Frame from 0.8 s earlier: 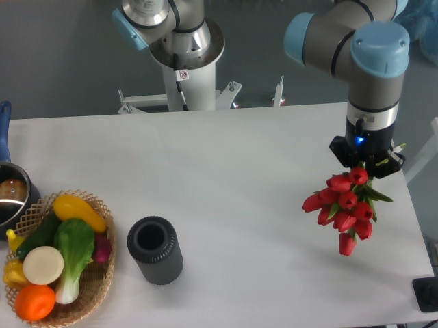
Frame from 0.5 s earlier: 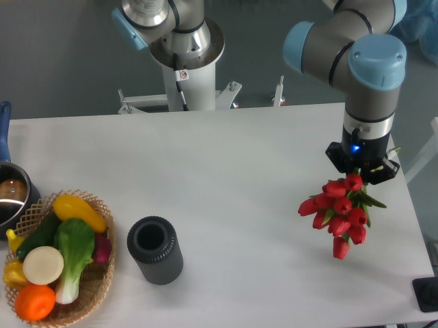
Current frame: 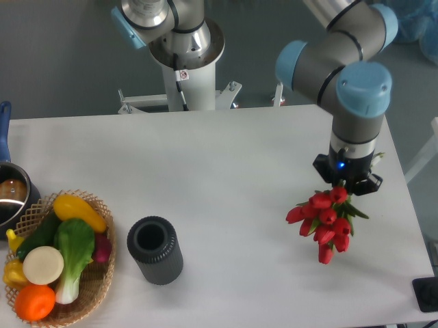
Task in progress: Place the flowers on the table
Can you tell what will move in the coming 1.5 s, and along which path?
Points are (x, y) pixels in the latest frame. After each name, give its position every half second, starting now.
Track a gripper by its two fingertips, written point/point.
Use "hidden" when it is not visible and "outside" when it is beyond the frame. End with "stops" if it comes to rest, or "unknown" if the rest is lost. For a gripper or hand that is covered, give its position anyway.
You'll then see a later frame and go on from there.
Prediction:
red tulip bouquet: (328, 213) (315, 225) (298, 229) (285, 232)
black robot gripper: (339, 187)/(349, 191) (325, 202)/(334, 205) (310, 206)/(332, 215) (299, 209)/(330, 223)

